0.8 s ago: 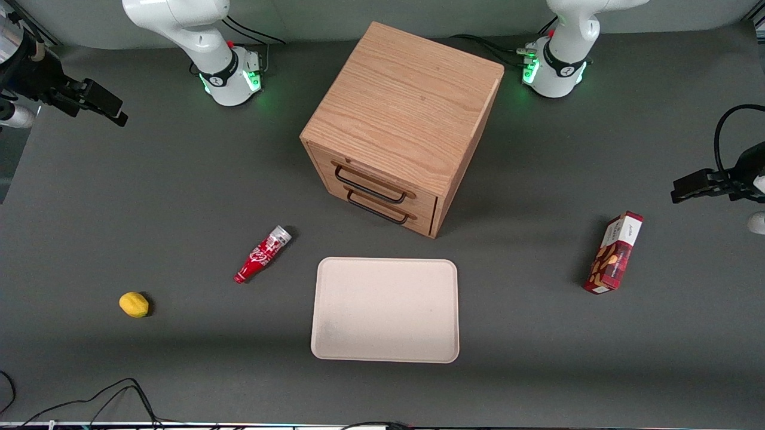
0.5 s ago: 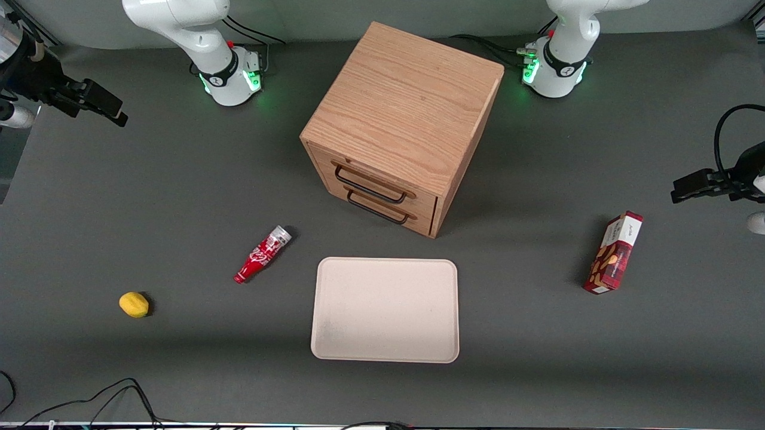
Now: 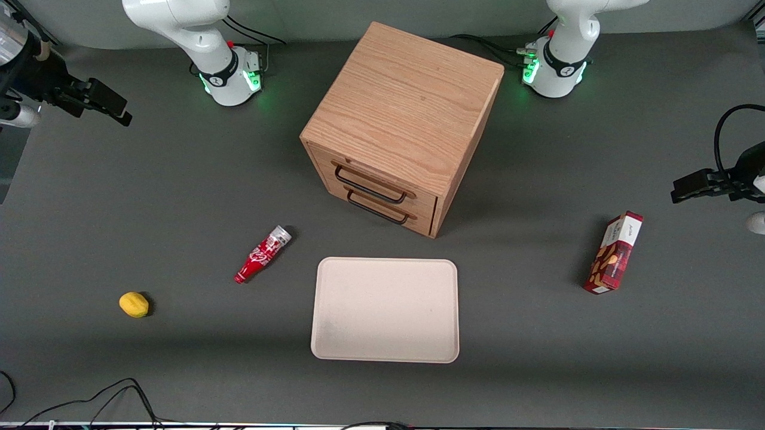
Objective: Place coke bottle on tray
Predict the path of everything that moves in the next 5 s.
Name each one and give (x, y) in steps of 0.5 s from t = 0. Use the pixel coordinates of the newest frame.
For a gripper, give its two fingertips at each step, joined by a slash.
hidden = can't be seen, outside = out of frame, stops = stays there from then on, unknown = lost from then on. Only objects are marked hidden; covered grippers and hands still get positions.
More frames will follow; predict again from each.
red coke bottle: (264, 253) (264, 253) (264, 253) (264, 253) (266, 255) (261, 260) (263, 264) (283, 273) (326, 295) (331, 301) (327, 303)
gripper: (85, 114)/(128, 122) (152, 166)/(190, 180) (227, 233)/(254, 254) (253, 248)/(274, 269) (262, 247)/(277, 262) (263, 252)/(275, 263) (232, 259)/(250, 268) (278, 264)/(300, 265) (325, 293)/(342, 293) (326, 297)/(343, 298) (321, 299)/(340, 300)

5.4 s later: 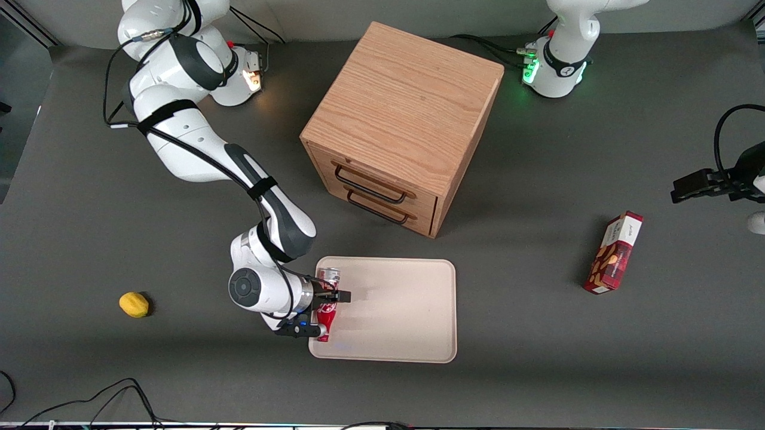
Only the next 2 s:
red coke bottle: (327, 303) (332, 305) (337, 305) (342, 305) (344, 305)
gripper: (319, 298)/(348, 298) (317, 305)/(347, 306) (296, 312)/(331, 310) (154, 230)/(199, 234) (101, 164)/(145, 175)

